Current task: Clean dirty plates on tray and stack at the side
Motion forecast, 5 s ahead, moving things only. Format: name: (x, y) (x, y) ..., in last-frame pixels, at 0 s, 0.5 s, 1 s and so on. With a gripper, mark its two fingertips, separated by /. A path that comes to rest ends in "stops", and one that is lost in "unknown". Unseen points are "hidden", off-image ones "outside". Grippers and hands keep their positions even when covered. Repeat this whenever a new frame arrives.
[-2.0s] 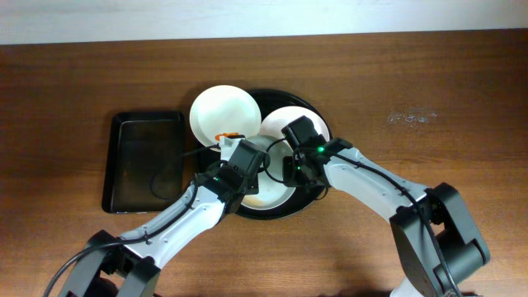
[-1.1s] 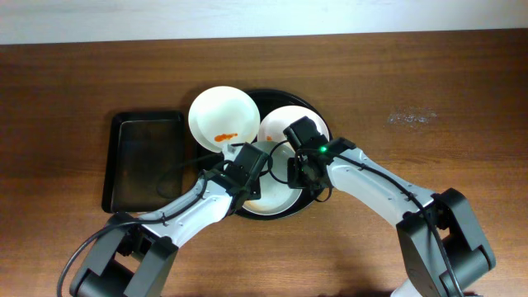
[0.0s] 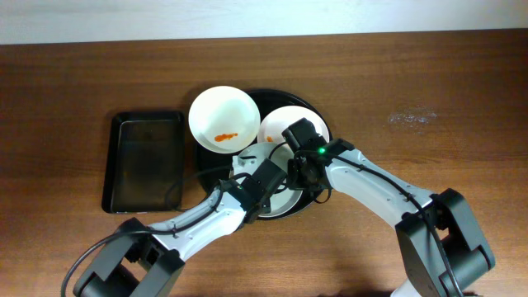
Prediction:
cream white plate: (224, 120) (224, 120) (223, 121) (222, 123) (220, 125) (226, 121) (236, 116) stops
pale grey plate: (267, 180) (269, 179) (269, 180) (269, 182) (269, 184) (264, 181) (266, 179) (265, 182) (263, 182) (262, 172) (264, 158)
pale pink plate: (294, 139) (294, 139) (293, 140) (292, 141) (291, 142) (293, 147) (295, 154) stops
yellow-green sponge: hidden hidden hidden hidden (253, 212) (238, 196) hidden hidden hidden (231, 187) hidden
robot's left gripper: (247, 197)/(248, 197) (259, 195)/(259, 195) (260, 195)/(260, 195) (272, 216)/(272, 216) (251, 215)/(251, 215) (226, 189)/(226, 189) (198, 168)/(199, 168) (212, 168)/(212, 167) (228, 180)/(229, 180) (227, 179)/(228, 179) (214, 150)/(215, 150)
robot's right gripper: (302, 180)/(303, 180) (304, 181)/(304, 181) (304, 181)/(304, 181) (304, 181)/(304, 181) (303, 182)/(304, 182) (294, 181)/(294, 181) (299, 176)/(311, 177) (290, 181)/(309, 181) (281, 188)/(296, 188) (277, 186)/(279, 187) (296, 163)/(298, 162)

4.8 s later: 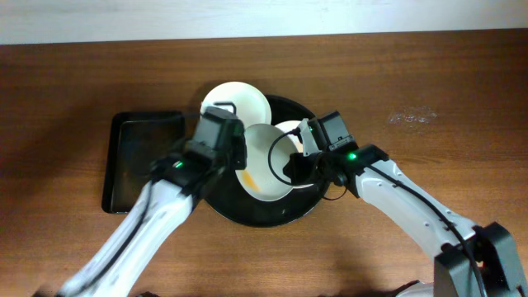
pale grey plate: (266, 163) (262, 151) (285, 135) (388, 113) (398, 140) (391, 135) stops
pale pink plate: (295, 154) (295, 154) (295, 154) (295, 154) (295, 154) (294, 156) (286, 163) (278, 171) (277, 172) (279, 171) (275, 175)
yellow-green sponge: hidden hidden (215, 164) (215, 164) (215, 164) (214, 164) (206, 163) (199, 162) (211, 172) (229, 185) (232, 188)
robot's left gripper: (233, 139)/(234, 139) (217, 164)/(217, 164) (216, 165)/(217, 165) (216, 165)/(217, 165) (216, 165)/(217, 165) (214, 165)/(215, 165) (196, 162)/(197, 162) (196, 162)/(197, 162) (209, 169)/(211, 169) (234, 184)/(235, 184) (234, 185)/(235, 185)
robot's right gripper: (287, 170)/(289, 170) (296, 144)/(298, 143) (292, 147)/(294, 146) (411, 143)/(412, 144) (407, 152)/(432, 176) (327, 137)/(343, 137) (273, 173)/(273, 173) (251, 184)/(251, 184) (282, 156)/(308, 154) (302, 169)/(322, 166) (305, 176)/(306, 176)

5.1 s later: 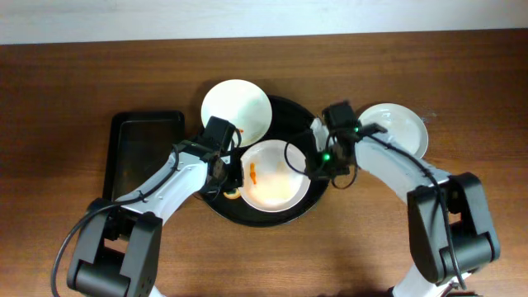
pale pink plate: (274, 176) (243, 181) (243, 181) (240, 181) (266, 167) (278, 170) (275, 170) (270, 170) (268, 171) (262, 179) (267, 169)
yellow-green sponge: (232, 188) (239, 184) (217, 176) (215, 186) (226, 160) (229, 172) (239, 177) (245, 179) (244, 179) (253, 171) (256, 166)
robot's left gripper: (234, 184)/(235, 184) (242, 179)/(243, 179) (218, 171)/(218, 171) (215, 183)/(216, 183) (228, 153)/(229, 153) (232, 169)/(233, 169) (248, 176)/(248, 176) (248, 174)/(249, 174) (248, 174)/(248, 174) (250, 156)/(250, 156) (260, 167)/(261, 167)
robot's right gripper: (306, 171)/(307, 171) (273, 171)/(286, 167) (263, 174)/(289, 168) (263, 188)/(278, 185) (302, 158)/(302, 158) (309, 158)/(309, 158) (305, 159)/(307, 158) (284, 155)/(290, 154) (283, 157)/(284, 157) (273, 165)/(275, 164) (285, 149)/(286, 149)

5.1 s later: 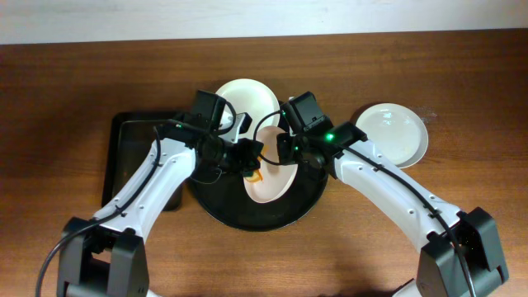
pale pink plate: (271, 164) (273, 164) (283, 161) (282, 159) (272, 162) (272, 164) (281, 162) (276, 163) (271, 165) (273, 163) (275, 162)
yellow-green sponge: (255, 167) (267, 177) (273, 181) (268, 176) (245, 151) (262, 166) (265, 176) hidden hidden hidden hidden
robot's left gripper: (258, 165)/(259, 165) (273, 177)/(273, 177) (275, 182)/(275, 182) (268, 173)/(268, 173) (247, 148)/(247, 148) (262, 169)/(263, 169) (265, 172)/(265, 172) (248, 164)/(249, 164) (251, 151)/(251, 151) (258, 153)/(258, 153) (240, 146)/(240, 146)

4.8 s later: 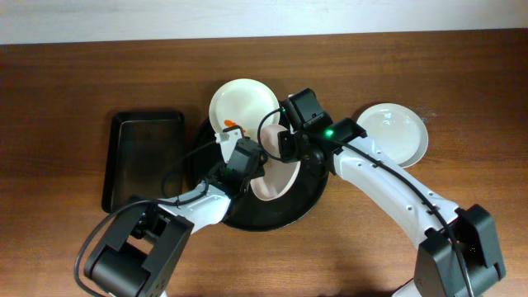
cream white plate: (244, 113) (244, 113) (244, 113) (247, 112) (249, 111) (249, 111) (249, 111) (248, 111) (255, 118) (259, 115) (260, 114)
pale pink plate: (275, 163) (276, 162) (278, 162) (274, 164) (270, 166) (274, 165) (277, 164) (279, 163) (280, 163) (271, 165) (298, 148)
yellow-green sponge: hidden hidden hidden hidden (243, 134) (247, 138) (251, 142) (254, 144) (254, 148) hidden (210, 163)
robot's left gripper: (246, 154)/(247, 154) (260, 158)/(261, 158) (266, 159)/(266, 159) (243, 153)/(244, 153) (245, 137)/(245, 136) (254, 142)/(254, 142) (264, 126)/(265, 126) (260, 143)/(261, 143) (259, 154)/(259, 154) (256, 177)/(257, 177) (212, 169)/(213, 169)
robot's right gripper: (290, 145)/(291, 145) (287, 147)/(288, 146) (291, 145)/(292, 144) (290, 145)/(291, 145) (286, 147)/(288, 147) (290, 146)/(292, 146) (290, 146)/(291, 146) (294, 146)/(295, 146) (295, 146)/(296, 145) (285, 145)/(286, 145) (316, 107)/(317, 106)

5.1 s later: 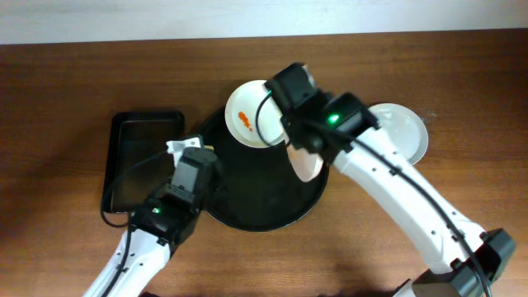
pale pink plate: (305, 144) (316, 134) (373, 134) (385, 138) (387, 138) (392, 135) stops
yellow-green sponge: (210, 163) (212, 167) (217, 172) (220, 173) (220, 172) (169, 159) (153, 173) (149, 173) (147, 173) (148, 171) (146, 148)
robot's left gripper: (208, 169)/(208, 169) (214, 173)/(214, 173) (219, 179)/(219, 179) (222, 177)/(222, 177) (222, 177)/(222, 177) (173, 167)/(174, 166) (135, 169)/(165, 157) (141, 168)/(160, 160) (141, 163)/(155, 157) (134, 162)/(149, 154) (143, 159)/(143, 159)
robot's right gripper: (312, 116)/(313, 115) (335, 111)/(336, 111) (434, 115)/(434, 116) (413, 132)/(417, 134) (407, 122)/(418, 127) (302, 131)/(331, 131) (266, 151)/(295, 145) stops

